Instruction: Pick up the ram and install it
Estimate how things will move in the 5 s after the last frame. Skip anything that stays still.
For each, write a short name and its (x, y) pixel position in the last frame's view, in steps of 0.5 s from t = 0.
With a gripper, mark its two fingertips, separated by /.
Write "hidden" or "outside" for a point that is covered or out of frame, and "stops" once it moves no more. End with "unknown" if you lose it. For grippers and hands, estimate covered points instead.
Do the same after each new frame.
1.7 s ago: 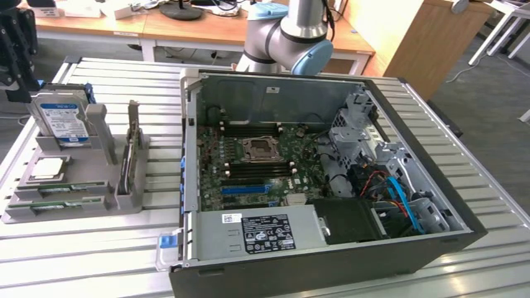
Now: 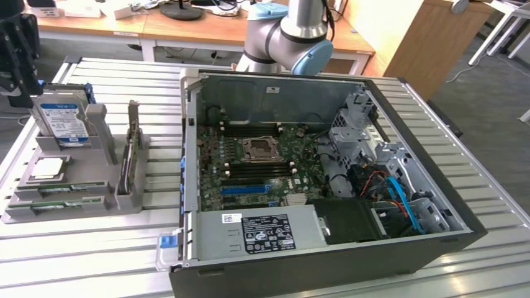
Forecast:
black two-finger gripper: (22, 106)/(33, 94) (23, 109)/(34, 97) (25, 112)/(35, 99) (26, 114)/(36, 101) (27, 117)/(38, 103) (29, 119)/(39, 106) (30, 122)/(41, 108) (31, 124)/(42, 111) (33, 126)/(44, 113) stops

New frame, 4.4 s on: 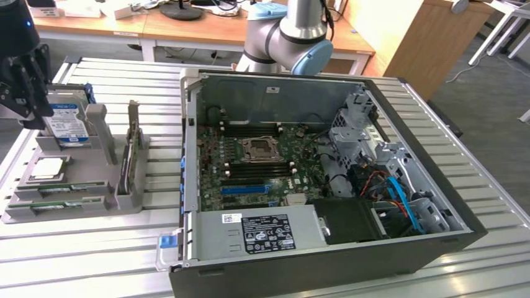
black two-finger gripper: (34, 127)/(45, 115) (35, 129)/(45, 116) (35, 130)/(46, 117) (36, 131)/(46, 118) (37, 133)/(47, 120) (38, 134)/(48, 121) (38, 135)/(48, 122) (38, 135)/(48, 123) (38, 136)/(48, 123) (38, 136)/(48, 123) (40, 139)/(50, 126)

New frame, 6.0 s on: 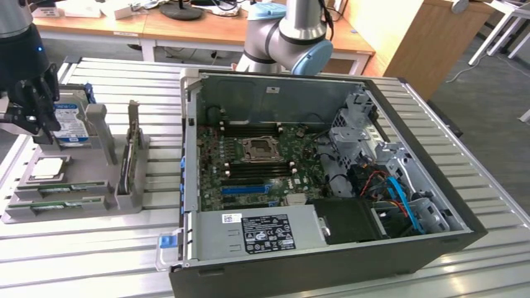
black two-finger gripper: (43, 142)/(52, 129) (44, 143)/(53, 130) (44, 143)/(53, 130) (44, 143)/(53, 130) (44, 144)/(53, 131) (43, 145)/(52, 132) (43, 146)/(52, 133) (42, 148)/(51, 134) (41, 149)/(51, 135) stops

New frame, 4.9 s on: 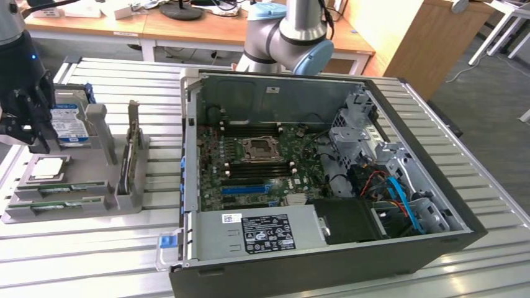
black two-finger gripper: (40, 152)/(49, 138) (39, 153)/(48, 139) (38, 155)/(48, 140) (38, 156)/(47, 141) (38, 157)/(48, 142) (39, 158)/(49, 143) (40, 159)/(50, 145) (40, 160)/(50, 146) (41, 162)/(51, 147) (41, 164)/(51, 149) (40, 167)/(50, 152)

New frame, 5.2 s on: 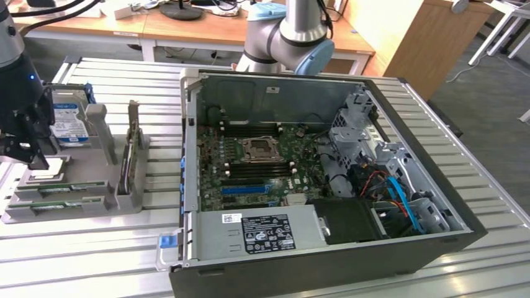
black two-finger gripper: (39, 169)/(49, 153) (38, 172)/(47, 156) (37, 172)/(47, 156) (38, 173)/(48, 157) (39, 174)/(49, 159) (40, 177)/(50, 161) (42, 179)/(51, 163) (44, 181)/(52, 166) stops

